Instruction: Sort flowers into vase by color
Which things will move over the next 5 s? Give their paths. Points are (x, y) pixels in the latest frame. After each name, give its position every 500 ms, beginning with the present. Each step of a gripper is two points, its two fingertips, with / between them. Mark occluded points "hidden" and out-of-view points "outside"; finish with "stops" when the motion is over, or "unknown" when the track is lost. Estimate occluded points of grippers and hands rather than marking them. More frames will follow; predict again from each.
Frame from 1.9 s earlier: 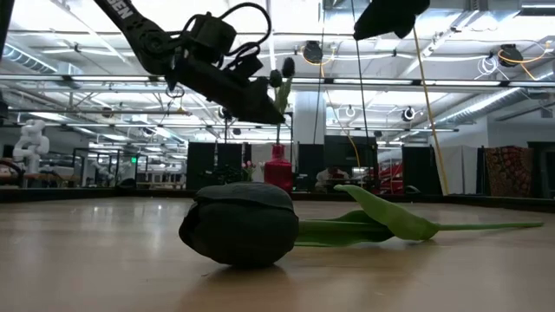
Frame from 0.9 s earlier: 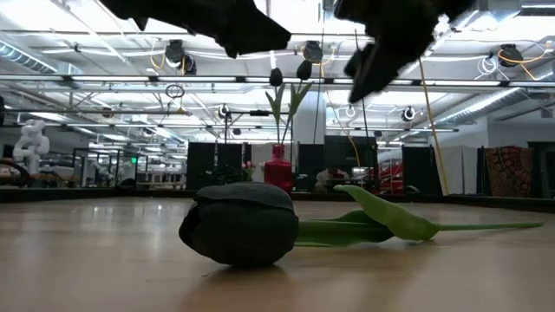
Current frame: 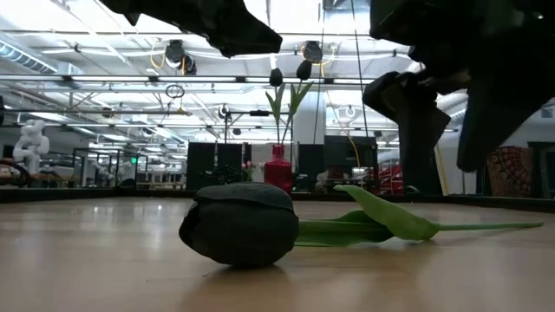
black tulip with green stem: (359, 225) (359, 225) (350, 188) (339, 142) (311, 33) (308, 11) (309, 6) (312, 3) stops
robot's left gripper: (279, 47)/(280, 41) (279, 48)/(280, 41) (279, 48)/(280, 41) (278, 41)/(279, 34) outside outside outside outside outside outside outside
robot's right gripper: (462, 166)/(410, 171) (476, 231)/(420, 223) (460, 242)/(439, 238) (416, 196)/(415, 196) (320, 46)/(320, 46) (300, 12)/(300, 12) outside outside outside stops

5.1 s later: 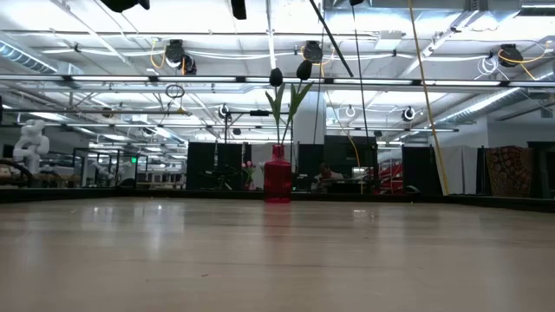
black tulip with green stem: (312, 3) (297, 23) (281, 42) (269, 58) (264, 74) (268, 92) (270, 109) (272, 124) stops
robot's left gripper: outside outside (286, 28)/(287, 27) (270, 54)/(271, 54) (264, 66)/(265, 66) (271, 83)/(272, 83) (272, 102)/(276, 101) (260, 123)/(273, 122) (252, 69)/(256, 56) (212, 49)/(211, 48) (199, 71)/(198, 71)
robot's right gripper: outside outside (312, 26)/(320, 30) (316, 33)/(323, 35) (316, 33)/(323, 35) (316, 33)/(323, 35) (316, 33)/(323, 35) (316, 33)/(323, 35) (309, 35)/(311, 39) (299, 48)/(299, 48) (314, 68)/(314, 68)

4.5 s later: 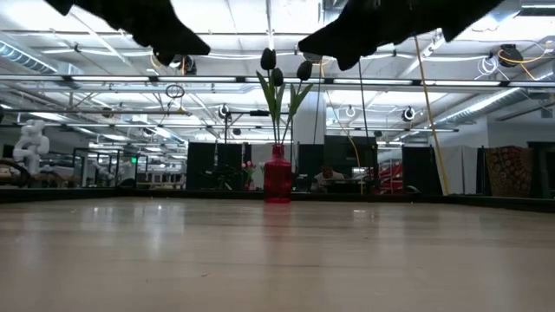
robot's left gripper: (212, 49)/(211, 48) (199, 71)/(198, 71) (180, 103)/(180, 103) (175, 111)/(175, 110) (175, 106)/(175, 106) (174, 108)/(173, 108) (173, 96)/(173, 96) (163, 78)/(162, 77) (152, 81)/(152, 81) stops
robot's right gripper: (299, 48)/(299, 48) (314, 68)/(314, 68) (317, 94)/(317, 94) (330, 126)/(330, 126) (364, 129)/(364, 129) (391, 135)/(391, 135) (406, 139)/(406, 139) (418, 119)/(418, 119) (445, 89)/(445, 89) (437, 84)/(437, 84) (439, 79)/(439, 79)

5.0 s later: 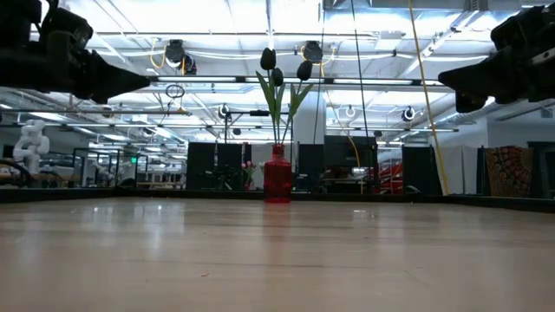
robot's left gripper: (150, 85)/(150, 85) (148, 79)/(148, 79) (150, 87)/(150, 87) (148, 87)/(148, 87) (148, 87)/(147, 87) (147, 86)/(146, 86) (144, 82)/(143, 81) (140, 77)/(139, 76) (141, 78)/(141, 78) stops

